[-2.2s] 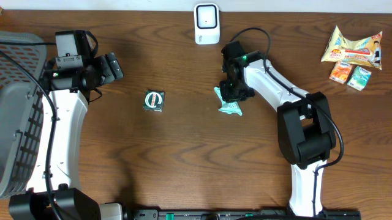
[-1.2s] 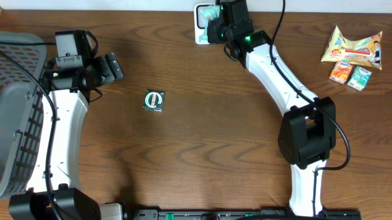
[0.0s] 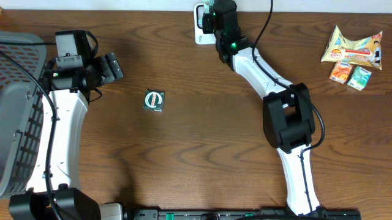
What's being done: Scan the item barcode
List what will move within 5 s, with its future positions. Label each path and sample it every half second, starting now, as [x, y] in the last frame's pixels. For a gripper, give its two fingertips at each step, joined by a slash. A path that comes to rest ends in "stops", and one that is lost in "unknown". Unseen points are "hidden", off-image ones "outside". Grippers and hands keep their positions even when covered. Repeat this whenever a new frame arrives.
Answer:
teal soft packet: [210, 7] [208, 10] [208, 12] [209, 15] [212, 9] [213, 9] [205, 16] [207, 7] [207, 7] [225, 7] [320, 42]
robot's right gripper: [212, 8]/[213, 8] [212, 13]/[213, 13] outside [214, 19]/[214, 18] [215, 5]/[215, 5] [214, 5]/[215, 5] [207, 18]/[208, 18] outside [211, 11]/[211, 11] [234, 9]/[235, 9] [334, 43]/[335, 43]

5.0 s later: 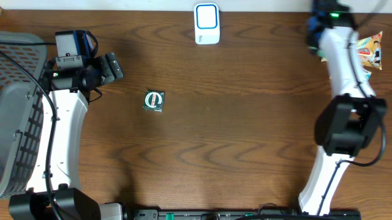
teal soft packet: [320, 42] [379, 76] [383, 84] stops
small dark green box with round label: [154, 100] [154, 100] [154, 100] [154, 100] [154, 100] [154, 100] [162, 100] [172, 99] [182, 98] [186, 98] [188, 98]
robot's right gripper: [334, 43]/[335, 43] [349, 48]/[370, 69] [284, 41]/[304, 55] [196, 56]/[218, 56] [152, 77]/[179, 72] [141, 96]/[168, 94] [141, 98]/[168, 95] [147, 97]/[170, 95] [177, 90]/[200, 89] [177, 99]/[203, 97] [174, 99]/[200, 98]

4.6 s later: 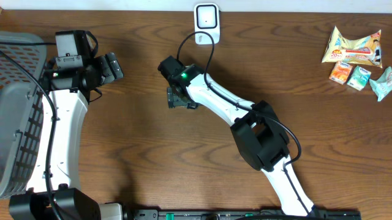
small dark green box with round label: [186, 98] [188, 98] [189, 98] [195, 98] [205, 96] [210, 96] stops
robot's right gripper: [177, 101]/[202, 100] [177, 99]/[197, 98] [181, 98]/[197, 97] [186, 98]/[202, 98] [202, 91]/[225, 93] [197, 92]/[220, 79] [200, 102]/[214, 80] [205, 106]/[216, 83] [204, 102]/[216, 88] [198, 97]/[222, 93] [195, 97]/[219, 88]

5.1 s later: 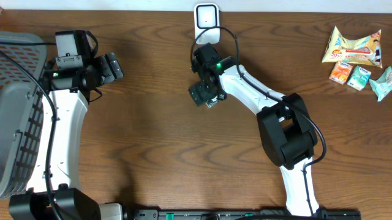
small dark green box with round label: [209, 96] [209, 98] [208, 99] [207, 99] [206, 99] [205, 95] [203, 88] stops
robot's right gripper: [197, 99]/[219, 86] [205, 105]/[218, 90] [200, 106]/[213, 94] [201, 108]/[214, 95] [202, 106]/[212, 97] [201, 102]/[212, 97] [198, 81]/[212, 81] [214, 61]/[227, 69] [196, 74]/[223, 76] [195, 86]/[214, 85] [195, 88]/[215, 86]

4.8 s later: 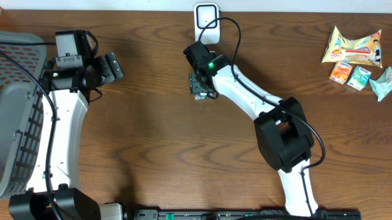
small dark green box with round label: [203, 89] [202, 89] [202, 89] [202, 89] [202, 88] [204, 84] [207, 74] [210, 48] [212, 35] [212, 33] [194, 45]
robot's right gripper: [196, 86]/[216, 85] [192, 89]/[213, 87] [193, 90]/[212, 88] [195, 92]/[212, 90] [195, 92]/[210, 91] [194, 89]/[209, 89] [199, 71]/[209, 79] [205, 40]/[208, 53] [210, 27]/[211, 41] [209, 27]/[210, 41] [199, 28]/[208, 37]

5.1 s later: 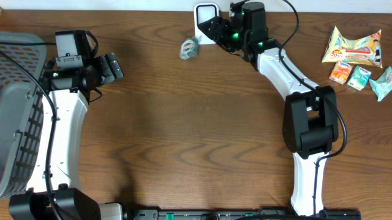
small dark green box with round label: [189, 48] [188, 47] hidden hidden [188, 49] [190, 53] [191, 58] hidden hidden [209, 73] [208, 72]
robot's right gripper: [200, 26]/[211, 35] [197, 32]/[212, 37] [175, 38]/[191, 39] [183, 40]/[183, 40] [187, 51]/[187, 51] [202, 70]/[202, 70] [198, 43]/[198, 43] [193, 58]/[193, 58] [207, 72]/[207, 72] [203, 57]/[224, 59] [203, 68]/[227, 78]

